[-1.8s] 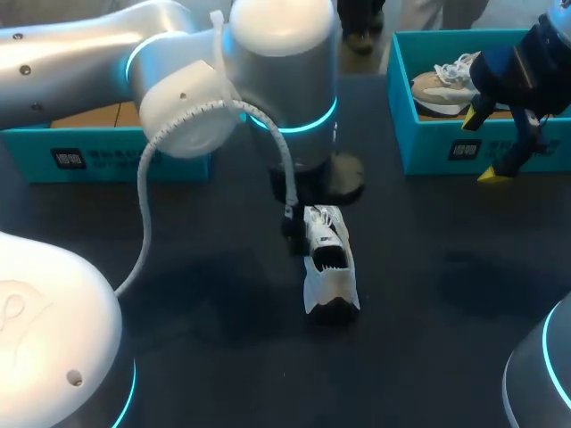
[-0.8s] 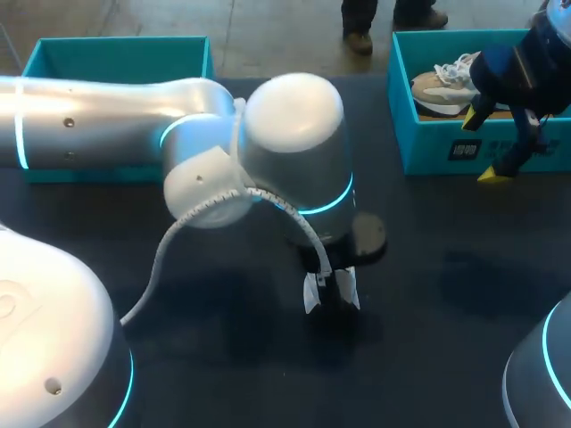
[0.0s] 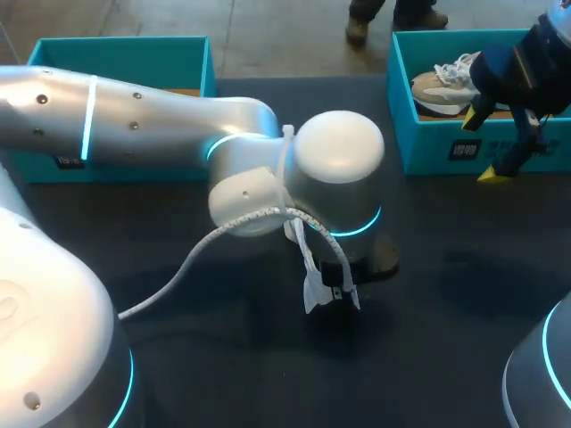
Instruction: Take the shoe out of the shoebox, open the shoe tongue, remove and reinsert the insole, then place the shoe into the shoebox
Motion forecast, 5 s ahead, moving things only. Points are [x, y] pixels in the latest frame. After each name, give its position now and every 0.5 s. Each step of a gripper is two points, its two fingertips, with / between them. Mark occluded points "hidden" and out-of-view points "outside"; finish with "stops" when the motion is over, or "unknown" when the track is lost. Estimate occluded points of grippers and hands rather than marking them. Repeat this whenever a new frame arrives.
white sneaker with black logo: [322, 252] [316, 232] [310, 211] [302, 188] [293, 162] [278, 147] [261, 135] [229, 121] [184, 105] [153, 92] [129, 81]
robot's left gripper: [337, 280]/[346, 323] [339, 295]/[341, 309] [328, 281]/[331, 291] [309, 246]/[312, 256] [301, 218]/[303, 228] [296, 216]/[299, 227] [258, 189]/[258, 198] [201, 162]/[198, 170] [139, 150]/[133, 157] [127, 143]/[121, 150] [104, 131]/[99, 138]

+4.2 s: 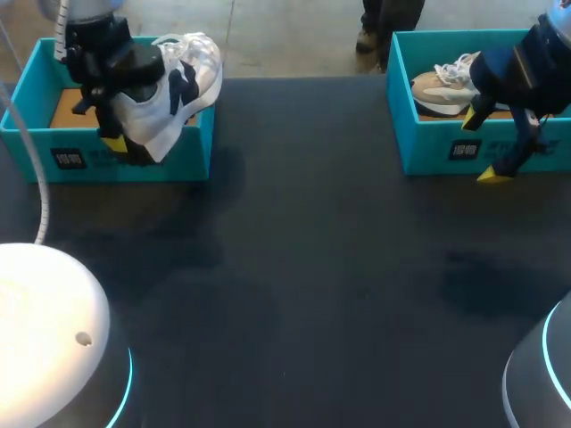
white sneaker with black logo: [167, 98] [143, 88] [119, 77] [83, 61] [49, 48] [32, 42] [38, 38] [48, 37] [57, 44] [65, 60] [74, 66]
robot's left gripper: [127, 143]/[122, 150] [126, 143]/[120, 150] [88, 122]/[83, 129] [52, 103]/[48, 110] [10, 92]/[6, 99] [1, 84]/outside [6, 81]/[3, 87] outside outside outside outside

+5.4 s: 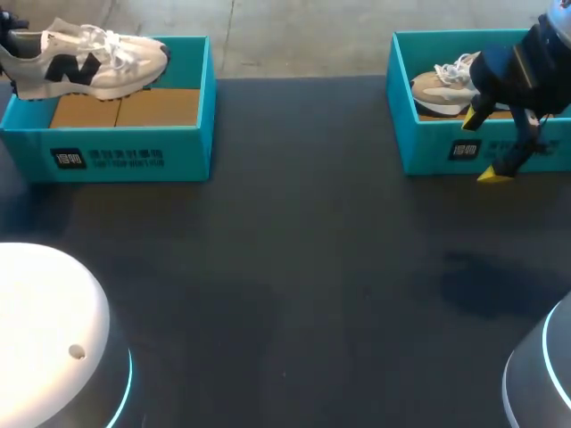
white sneaker with black logo: [86, 64] [90, 72] [99, 89] [109, 107] [117, 120] [122, 128] stops
robot's left gripper: [12, 70]/[1, 71] [22, 83]/[12, 84] [33, 102]/[23, 103] [40, 117]/[31, 117] [52, 133]/[43, 134] [60, 144]/[51, 144] [61, 145]/[51, 145] [76, 136]/[35, 136] [68, 110]/[24, 113] [50, 79]/[5, 90] [37, 87]/outside

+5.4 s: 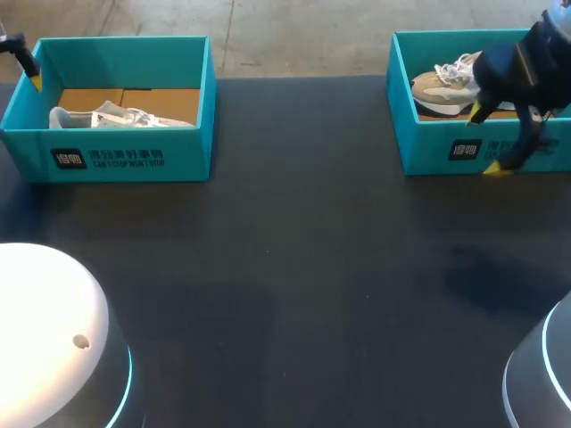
robot's right gripper: [490, 174]/[476, 127] [526, 122]/[518, 76] [515, 63]/[531, 27] [511, 54]/[537, 24] [523, 46]/[558, 19] [537, 14]/outside [533, 4]/outside [527, 8]/outside [526, 26]/[569, 25] [522, 38]/[565, 39] [523, 52]/[565, 52]

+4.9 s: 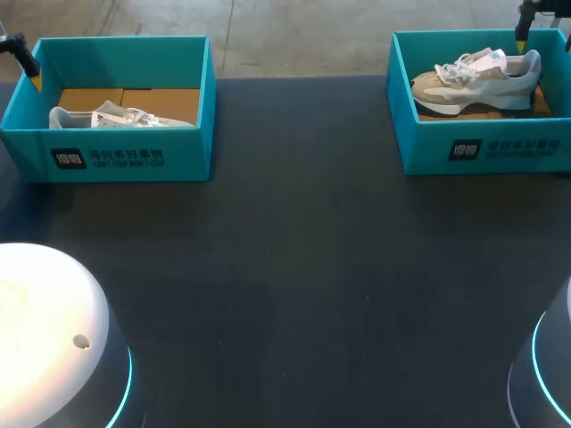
beige and white sneaker: [478, 84] [478, 84] [478, 84] [478, 84] [478, 84] [478, 84] [478, 84] [477, 79] [479, 62] [476, 35] [468, 21]
robot's right gripper: [523, 50]/[565, 50] [525, 55]/[555, 55] [528, 54]/[548, 53] [527, 61]/[547, 61] [526, 69]/[546, 69] [528, 77]/[548, 77] [523, 85]/[542, 84] [529, 84]/[535, 84] [536, 67]/[543, 67] [537, 34]/[544, 34] [534, 16]/[541, 14]

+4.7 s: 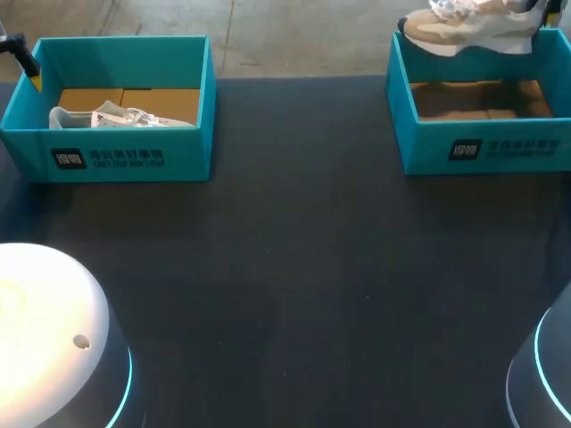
beige and white sneaker: [474, 25] [464, 19] [454, 23] [435, 34] [427, 40] [425, 44] [410, 58] [382, 84] [352, 115] [333, 144] [313, 174]
robot's right gripper: [536, 24]/[543, 23] [531, 15]/[539, 14] [525, 18]/[533, 16] [510, 27]/[518, 25] [499, 30]/[507, 28] [500, 30]/[508, 29] [489, 43]/[498, 42] [458, 73]/[467, 72] [439, 107]/[449, 106] [423, 149]/[433, 148] [400, 182]/[411, 180]

